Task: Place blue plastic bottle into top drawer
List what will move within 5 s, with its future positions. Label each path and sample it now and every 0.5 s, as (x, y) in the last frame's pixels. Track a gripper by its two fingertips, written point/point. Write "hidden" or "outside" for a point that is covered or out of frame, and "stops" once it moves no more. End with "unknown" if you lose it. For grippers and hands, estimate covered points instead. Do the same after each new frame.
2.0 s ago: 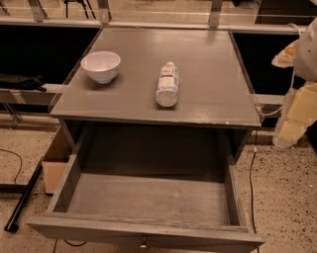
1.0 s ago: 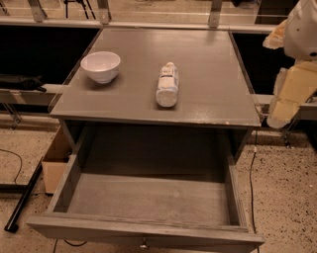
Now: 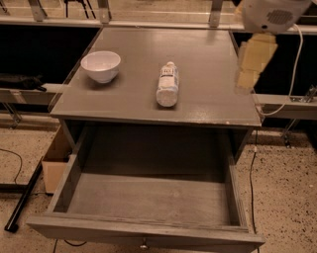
robot gripper: (235, 17)/(242, 92) (222, 17)/(230, 87) (208, 18)/(218, 82) (198, 18)/(210, 78) (197, 18)/(212, 75) (192, 23)/(211, 76) (181, 27)/(204, 76) (177, 26)/(199, 75) (170, 28)/(194, 76) (159, 28)/(187, 74) (156, 29)/(187, 74)

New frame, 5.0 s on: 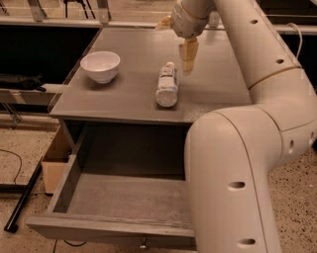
robot gripper: (156, 29)/(187, 74) (153, 32)/(189, 76) (152, 36)/(191, 77) (150, 39)/(191, 79) (149, 42)/(190, 80) (151, 39)/(191, 79) (161, 30)/(201, 73) (154, 39)/(204, 68) (150, 43)/(203, 64) (150, 43)/(203, 66) (148, 44)/(200, 72)

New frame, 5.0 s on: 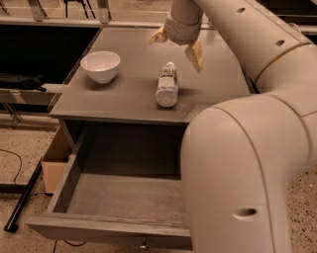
clear plastic bottle with blue and white label: (168, 85) (168, 85) (168, 85) (168, 85) (168, 85) (167, 85) (166, 85) (172, 85) (187, 85) (207, 93) (217, 103)
robot gripper: (148, 44)/(200, 72) (146, 55)/(197, 81) (144, 64)/(197, 85) (145, 68)/(193, 87) (151, 73)/(186, 87) (154, 75)/(183, 87) (158, 78)/(179, 87) (163, 77)/(185, 87) (177, 74)/(200, 87) (199, 78)/(221, 95) (210, 87)/(231, 106)

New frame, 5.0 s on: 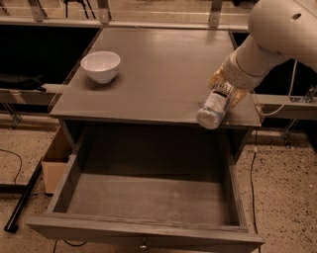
clear plastic bottle with blue and white label: (217, 103) (225, 105) (232, 108) (237, 114) (235, 128) (233, 129) (228, 137) (220, 165) (218, 175) (213, 173) (208, 172)
robot gripper: (210, 87)/(231, 106) (216, 86)/(240, 108) (223, 86)/(249, 109) (227, 91)/(254, 115) (224, 106)/(251, 129) (222, 108)/(249, 131) (214, 116)/(243, 138) (204, 145)/(233, 164) (203, 156)/(231, 173) (197, 154)/(227, 172) (191, 155)/(221, 172)

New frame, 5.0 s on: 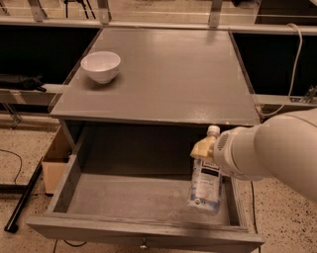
clear plastic bottle with blue and white label: (208, 172) (198, 174) (195, 174) (182, 175) (168, 181) (169, 179) (172, 175) (167, 176) (166, 176) (166, 176) (162, 183)
robot gripper: (191, 155)/(221, 172) (180, 158)/(211, 173) (176, 160)/(208, 173) (163, 163)/(195, 174) (150, 170)/(181, 178) (151, 169)/(182, 177) (155, 165)/(184, 172) (150, 166)/(179, 174) (150, 166)/(177, 175) (151, 166)/(178, 175) (148, 173)/(174, 183)

